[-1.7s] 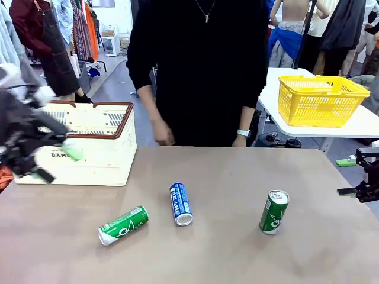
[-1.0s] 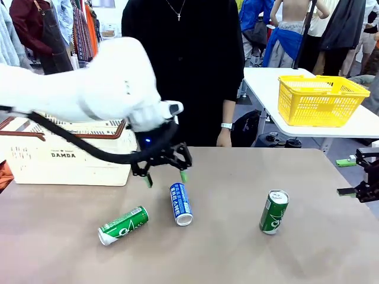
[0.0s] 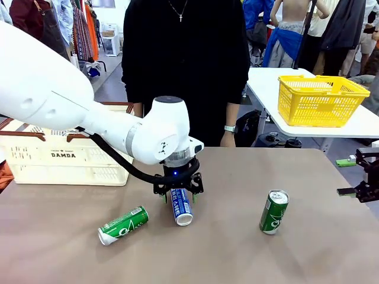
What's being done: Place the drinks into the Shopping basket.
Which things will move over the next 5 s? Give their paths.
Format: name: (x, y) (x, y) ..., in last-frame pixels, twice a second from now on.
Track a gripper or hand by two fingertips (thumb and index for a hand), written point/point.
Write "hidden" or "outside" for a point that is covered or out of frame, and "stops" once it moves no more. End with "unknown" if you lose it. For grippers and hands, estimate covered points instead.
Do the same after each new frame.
blue drink can: (181, 204) (180, 205) (181, 202) (163, 177) (125, 159) (107, 132) (91, 99) (90, 95) (94, 107) (97, 120) (99, 133)
hand on the right: (220, 148)/(225, 156) (235, 149)/(239, 157) (239, 151)/(242, 159) (238, 152)/(241, 161) (237, 152)/(240, 160) (236, 151)/(240, 159) stops
robot's left gripper: (192, 197)/(166, 197) (191, 202)/(169, 202) (187, 202)/(172, 202) (185, 175)/(167, 174) (138, 155)/(117, 153) (139, 147)/(119, 147) (101, 92)/(84, 92) (105, 96)/(89, 96) (109, 107)/(95, 105) (106, 123)/(93, 122) (108, 135)/(96, 135)

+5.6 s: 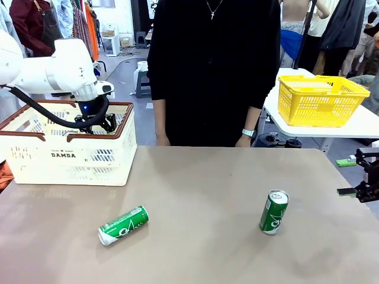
robot's left gripper: (110, 139)/(94, 139) (110, 130)/(88, 131) (87, 95)/(68, 102) (15, 107)/(18, 125) (1, 116)/(9, 135) (3, 112)/(10, 131) (3, 112)/(10, 131) (64, 143)/(64, 142) (109, 194)/(101, 175) (125, 207)/(113, 190) (126, 209)/(115, 191)

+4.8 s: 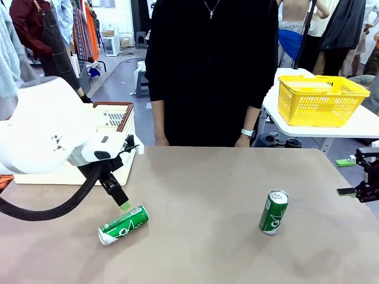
green soda can: (123, 225) (123, 225) (123, 225) (122, 224) (119, 219) (96, 199) (68, 178) (63, 168) (73, 122) (83, 109) (85, 119)
hand on the left: (169, 150)/(165, 158) (168, 150)/(164, 158) (167, 150)/(163, 158) (164, 150)/(160, 158) (159, 150)/(155, 158) (150, 151)/(146, 160) (144, 152)/(140, 160) stops
hand on the right: (234, 150)/(237, 158) (233, 150)/(236, 158) (232, 150)/(235, 158) (229, 150)/(233, 158) (225, 150)/(228, 158) (218, 151)/(222, 160) (213, 152)/(217, 160) stops
robot's left gripper: (126, 205)/(114, 187) (131, 216)/(119, 197) (134, 229)/(123, 210) (132, 231)/(123, 214) (130, 229)/(123, 217) (113, 204)/(105, 193) (75, 172)/(65, 163) (79, 182)/(68, 174) (91, 113)/(74, 115) (93, 107)/(78, 107) (96, 118)/(81, 118)

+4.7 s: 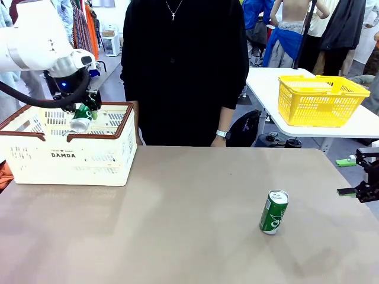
green soda can: (83, 117) (86, 120) (90, 129) (94, 141) (98, 147) (101, 153) (104, 157) stops
hand on the left: (143, 150)/(139, 159) (143, 151)/(139, 160) (144, 153)/(140, 161) (149, 153)/(145, 162) (153, 153)/(150, 161) (155, 152)/(151, 160) (157, 150)/(153, 159) (161, 151)/(157, 160) (165, 152)/(160, 160) (173, 151)/(169, 160) (175, 151)/(171, 160)
hand on the right: (210, 151)/(213, 160) (211, 152)/(215, 160) (215, 153)/(219, 161) (223, 153)/(226, 161) (229, 153)/(233, 161) (230, 153)/(234, 161) (232, 153)/(235, 161) (233, 152)/(237, 161) (235, 152)/(238, 160) (238, 150)/(242, 158) (239, 149)/(242, 157)
robot's left gripper: (94, 116)/(80, 116) (96, 118)/(81, 119) (102, 129)/(88, 130) (107, 143)/(93, 143) (109, 142)/(92, 143) (109, 134)/(87, 136) (99, 103)/(77, 111) (23, 112)/(24, 134) (7, 123)/(14, 144) (10, 120)/(15, 141) (9, 120)/(15, 141)

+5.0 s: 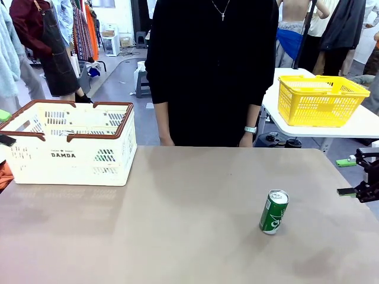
green soda can: (274, 212) (274, 212) (274, 212) (274, 212) (274, 212) (273, 212) (273, 212) (273, 210) (237, 183) (188, 181) (165, 194)
hand on the left: (175, 151)/(171, 160) (170, 151)/(166, 159) (171, 151)/(167, 160) (171, 151)/(167, 160) (170, 151)/(166, 160) (170, 151)/(166, 160) (170, 151)/(165, 160) (168, 151)/(164, 160) (166, 151)/(162, 160) (162, 152)/(158, 160) (155, 151)/(151, 160)
hand on the right: (239, 149)/(242, 157) (236, 149)/(240, 157) (238, 148)/(242, 156) (237, 148)/(240, 156) (236, 148)/(239, 156) (234, 148)/(237, 156) (232, 147)/(236, 156) (231, 147)/(234, 156) outside (223, 149)/(227, 157) (218, 149)/(221, 157)
robot's right gripper: (338, 191)/(337, 164) (330, 189)/(322, 164) (298, 183)/(273, 174) (297, 184)/(272, 178) (294, 193)/(265, 192) (295, 202)/(266, 204) (289, 206)/(268, 208) (287, 205)/(270, 208) (265, 170)/(248, 174) (192, 170)/(177, 177) (174, 185)/(161, 194)

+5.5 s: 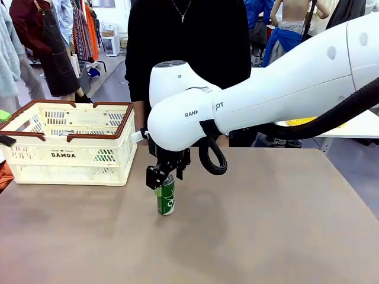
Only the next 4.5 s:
hand on the left: (151, 151)/(147, 159) (149, 151)/(145, 160) (151, 151)/(147, 160) (159, 152)/(155, 160) (168, 152)/(164, 160) (176, 152)/(172, 160) outside outside outside outside
hand on the right: (215, 149)/(219, 157) (215, 149)/(219, 157) (216, 149)/(220, 157) (225, 150)/(229, 158) (235, 151)/(238, 159) (244, 152)/(248, 160) (246, 153)/(249, 161) (246, 153)/(250, 161) (244, 152)/(248, 161) (242, 152)/(246, 160)
robot's left gripper: (10, 120)/(15, 142) (9, 120)/(15, 142) (9, 120)/(15, 142) (9, 120)/(15, 142) (9, 120)/(15, 142) (39, 111)/(32, 132) (153, 145)/(122, 148) (184, 157)/(156, 159) (181, 159)/(153, 161) (173, 177)/(145, 177)
robot's right gripper: (180, 180)/(160, 194) (205, 157)/(181, 162) (321, 160)/(307, 138) (363, 165)/(367, 135) stops

